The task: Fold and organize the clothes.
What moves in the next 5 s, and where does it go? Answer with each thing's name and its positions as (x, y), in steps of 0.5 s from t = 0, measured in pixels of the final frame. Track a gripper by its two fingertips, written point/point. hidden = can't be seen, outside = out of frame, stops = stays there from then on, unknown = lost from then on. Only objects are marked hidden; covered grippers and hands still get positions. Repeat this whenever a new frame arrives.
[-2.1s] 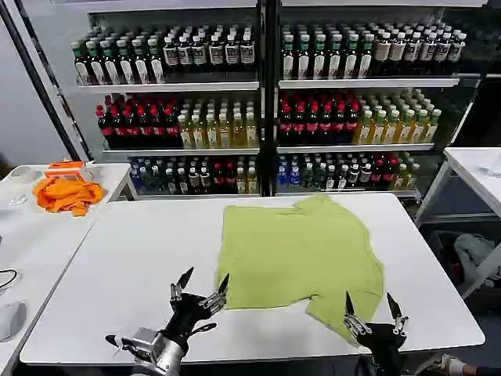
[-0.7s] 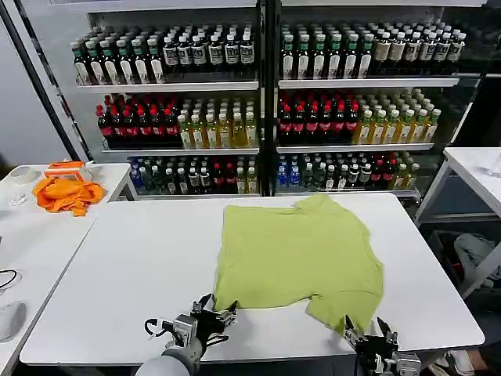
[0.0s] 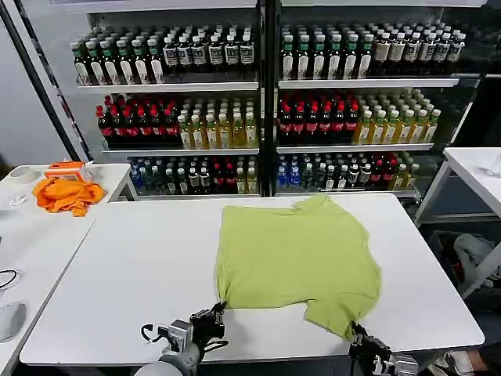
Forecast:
green t-shirt: (300, 259) (297, 264) (296, 267) (296, 267) (296, 267) (296, 265) (296, 264) (293, 254) (290, 248) stops
robot's left gripper: (226, 308)/(226, 308) (221, 305)/(222, 306) (217, 290)/(217, 290) (217, 291)/(217, 291) (219, 294)/(219, 294) (217, 292)/(218, 293) (215, 285)/(216, 285) (213, 280)/(214, 280) (214, 271)/(214, 271) (203, 266)/(227, 271) (206, 273)/(230, 278)
robot's right gripper: (353, 318)/(353, 318) (363, 306)/(363, 306) (354, 302)/(386, 303) (340, 332)/(372, 333) (347, 334)/(347, 334) (351, 325)/(351, 325) (361, 302)/(361, 302) (362, 271)/(362, 271) (355, 251)/(355, 251) (337, 254)/(363, 251) (353, 268)/(381, 267)

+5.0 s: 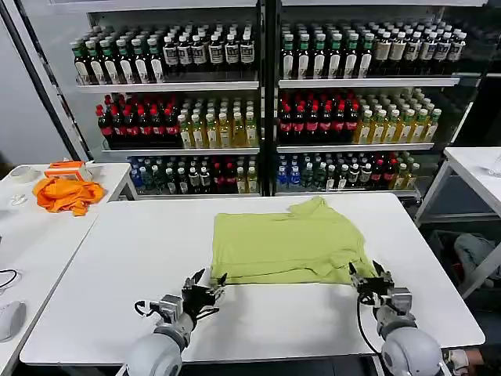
green t-shirt: (291, 247) (292, 247) (290, 247) (289, 252) (286, 266) (285, 270) (284, 274) (283, 277) stops
robot's left gripper: (206, 273)/(230, 278) (218, 279)/(219, 279) (220, 282)/(220, 282) (216, 287)/(216, 287) (205, 302)/(206, 302) (178, 294)/(205, 301) (169, 265)/(196, 272) (184, 243)/(209, 248) (208, 232)/(231, 237) (210, 234)/(232, 239) (219, 240)/(220, 240)
robot's right gripper: (353, 268)/(381, 267) (366, 274)/(366, 274) (359, 275)/(359, 275) (361, 283)/(361, 283) (345, 306)/(373, 305) (353, 298)/(384, 296) (360, 271)/(391, 270) (335, 241)/(360, 241) (316, 221)/(338, 222) (309, 219)/(330, 220) (315, 222)/(315, 222)

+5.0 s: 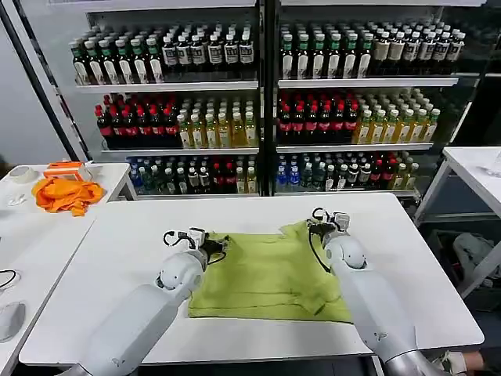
green t-shirt: (280, 276) (277, 273) (276, 272) (274, 275) (273, 279) (273, 284) (274, 288) (274, 288) (274, 288) (275, 288) (247, 283)
robot's left gripper: (219, 240)/(220, 240) (219, 240)/(220, 240) (217, 233)/(217, 233) (212, 236)/(213, 236) (212, 263)/(213, 263) (196, 268)/(220, 276) (191, 268)/(217, 275) (191, 282)/(217, 284) (203, 290)/(204, 290) (202, 293)/(202, 293) (171, 274)/(172, 274)
robot's right gripper: (315, 222)/(315, 222) (313, 219)/(313, 219) (316, 212)/(316, 212) (325, 219)/(325, 219) (333, 247)/(333, 247) (317, 266)/(343, 266) (324, 272)/(351, 272) (326, 277)/(354, 278) (327, 278)/(355, 279) (327, 278)/(355, 279) (329, 274)/(358, 275)

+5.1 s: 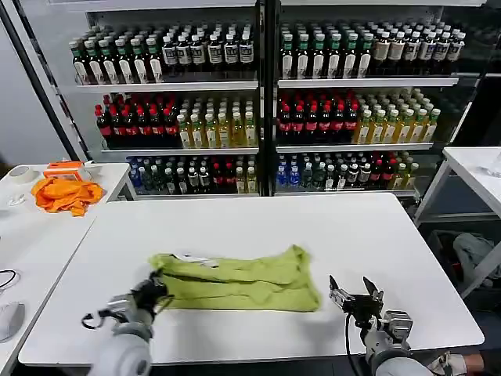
green t-shirt: (240, 281) (215, 276) (235, 277) (240, 277) (242, 277) (242, 277) (242, 277) (244, 277) (247, 277) (202, 262) (144, 245)
robot's left gripper: (158, 269)/(159, 269) (151, 244)/(152, 244) (219, 250)/(219, 249) (245, 257)/(267, 251) (251, 257)/(275, 256) (194, 257)/(218, 255) (198, 272)/(220, 268) (216, 275)/(218, 274) (219, 272)/(220, 271) (179, 246)/(180, 245) (126, 217)/(127, 216)

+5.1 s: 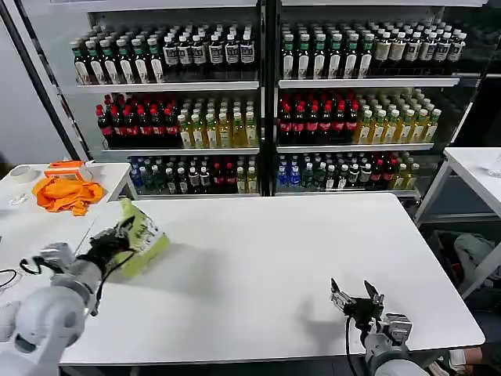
green t-shirt: (133, 241) (175, 255) (213, 262) (232, 266) (235, 268) (235, 269) (238, 266) (247, 260) (268, 248) (276, 244) (277, 244)
robot's left gripper: (133, 220)/(134, 220) (194, 240)/(195, 240) (244, 246)/(269, 256) (269, 238)/(295, 246) (212, 224)/(238, 226) (182, 231)/(208, 230) (175, 233)/(201, 230) (173, 234)/(199, 231) (177, 235)/(203, 232) (182, 236)/(208, 235) (183, 239)/(211, 240)
robot's right gripper: (331, 277)/(359, 279) (336, 277)/(365, 279) (338, 275)/(366, 277) (332, 273)/(360, 274) (300, 265)/(325, 267) (275, 256)/(285, 257) (269, 252)/(269, 252) (278, 245)/(278, 245) (301, 231)/(301, 231) (304, 218)/(326, 218) (321, 241)/(349, 239)

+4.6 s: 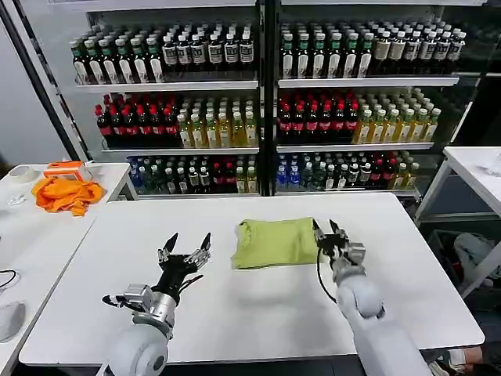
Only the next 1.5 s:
robot's left gripper: (182, 236)/(209, 235) (182, 240)/(211, 242) (179, 250)/(208, 253) (171, 257)/(201, 260)
robot's right gripper: (308, 219)/(331, 219) (326, 247)/(355, 245) (338, 260)/(370, 257) (339, 262)/(371, 257)

